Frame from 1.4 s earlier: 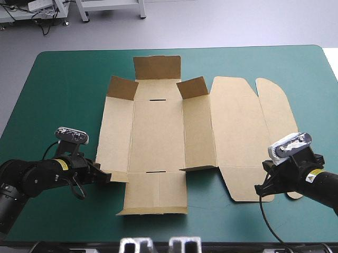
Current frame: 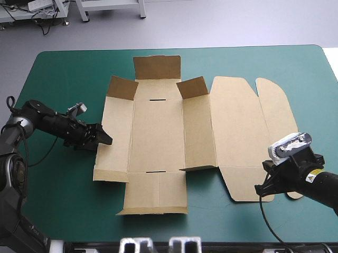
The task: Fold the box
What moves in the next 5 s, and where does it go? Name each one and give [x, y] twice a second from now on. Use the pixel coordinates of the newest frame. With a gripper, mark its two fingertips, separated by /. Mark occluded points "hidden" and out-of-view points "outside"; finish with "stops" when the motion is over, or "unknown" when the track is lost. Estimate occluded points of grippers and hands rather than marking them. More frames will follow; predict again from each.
brown cardboard box: [194, 134] [197, 131] [200, 128] [199, 131] [197, 138] [188, 153] [184, 161] [182, 163] [181, 164] [180, 164] [176, 164]
left gripper: [112, 141]/[107, 148] [117, 133]/[112, 137] [122, 125]/[117, 127] [129, 113]/[125, 112] [138, 98]/[134, 94] [149, 98]/[147, 93] [152, 101]/[151, 95] [149, 105]/[147, 99] [147, 107]/[146, 100] stops
right gripper: [264, 166]/[267, 162] [264, 166]/[267, 162] [264, 166]/[267, 162] [264, 160]/[268, 156] [266, 150]/[269, 146] [279, 122]/[281, 118] [278, 96]/[281, 93] [266, 74]/[270, 72] [246, 65]/[249, 64] [237, 72]/[239, 70] [234, 86]/[236, 84]

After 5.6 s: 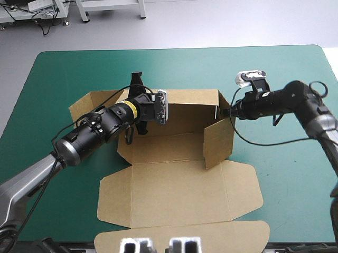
brown cardboard box: [172, 164] [166, 166] [166, 166] [166, 166] [166, 165] [168, 164] [168, 164] [167, 164] [166, 166] [165, 168] [175, 164]
right gripper: [222, 113]/[223, 111] [223, 142]/[225, 127] [227, 149]/[226, 129] [216, 144]/[229, 130] [205, 141]/[222, 126] [202, 130]/[220, 121] [212, 124]/[221, 119] [212, 123]/[221, 118] [212, 128]/[222, 122] [221, 132]/[233, 123] [246, 95]/[256, 89]

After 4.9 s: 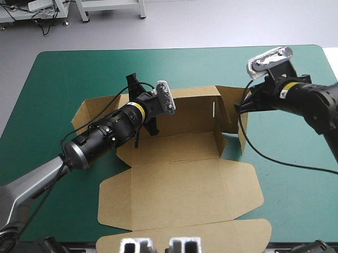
left gripper: [147, 110]/[144, 103] [150, 113]/[148, 106] [150, 113]/[148, 106] [150, 113]/[148, 106] [150, 113]/[148, 106] [150, 113]/[148, 106] [151, 113]/[149, 106] [151, 112]/[149, 106] [151, 113]/[149, 105] [157, 116]/[154, 102] [165, 120]/[161, 97]
right gripper: [248, 104]/[259, 97] [240, 67]/[249, 65] [230, 85]/[234, 83] [223, 111]/[228, 107] [225, 141]/[228, 128] [218, 149]/[228, 135] [211, 143]/[227, 131] [206, 138]/[224, 127] [207, 136]/[223, 126] [211, 135]/[223, 127] [214, 134]/[223, 128]

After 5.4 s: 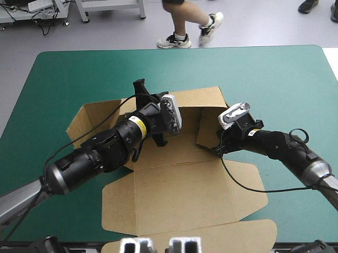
brown cardboard box: [175, 166] [183, 168] [192, 169] [196, 166] [203, 159] [204, 150] [204, 148] [205, 148] [211, 146] [217, 144] [218, 141]
left gripper: [171, 123]/[167, 92] [147, 124]/[129, 95] [114, 121]/[82, 102] [99, 119]/[62, 109] [105, 119]/[70, 107] [112, 119]/[78, 106] [112, 120]/[78, 109] [108, 121]/[73, 112] [95, 117]/[58, 111] [82, 112]/[43, 110] [83, 111]/[55, 109]
right gripper: [217, 133]/[223, 129] [230, 136]/[235, 134] [243, 138]/[248, 136] [249, 135]/[254, 133] [239, 115]/[246, 112] [233, 97]/[243, 97] [226, 98]/[241, 98] [222, 102]/[242, 100] [236, 100]/[251, 99] [251, 99]/[259, 98] [258, 95]/[264, 96]

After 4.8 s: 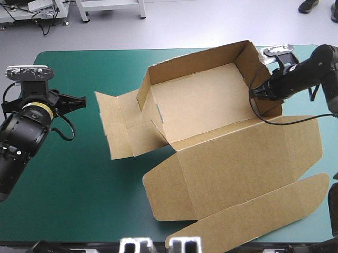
brown cardboard box: [221, 142] [214, 138] [219, 135] [211, 133] [204, 131] [202, 129] [198, 130] [194, 134] [193, 144] [195, 160] [193, 165]
left gripper: [74, 109]/[34, 110] [99, 113]/[88, 109] [135, 107]/[134, 103] [142, 95]/[139, 99] [149, 84]/[144, 94] [153, 83]/[145, 94] [144, 84]/[136, 96] [137, 90]/[131, 97] [138, 103]/[132, 104] [142, 121]/[137, 121] [143, 121]/[139, 122]
right gripper: [259, 98]/[265, 98] [257, 92]/[262, 93] [254, 87]/[259, 89] [245, 86]/[251, 88] [236, 85]/[242, 87] [231, 84]/[237, 85] [228, 84]/[234, 85] [226, 88]/[232, 89] [226, 99]/[231, 100] [224, 118]/[230, 117] [222, 121]/[228, 120]

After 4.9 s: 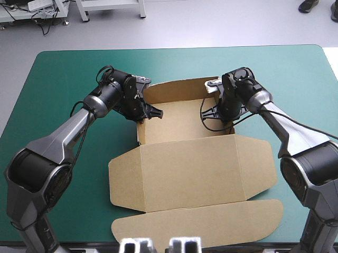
brown cardboard box: [193, 164] [193, 166] [195, 166] [196, 165] [196, 165] [211, 156] [246, 137] [275, 125] [288, 132] [290, 131] [292, 130]
left gripper: [143, 121]/[138, 122] [146, 123]/[140, 123] [148, 120]/[137, 119] [137, 117]/[121, 114] [100, 155]/[85, 149] [96, 180]/[86, 175] [97, 176]/[88, 172] [99, 172]/[90, 168] [100, 169]/[93, 165] stops
right gripper: [222, 121]/[228, 120] [223, 121]/[232, 121] [222, 119]/[241, 118] [221, 114]/[247, 109] [220, 113]/[242, 108] [235, 112]/[255, 110] [280, 96]/[292, 96] [317, 88]/[324, 88] [331, 100]/[337, 101] [317, 90]/[328, 89] [303, 80]/[320, 78]

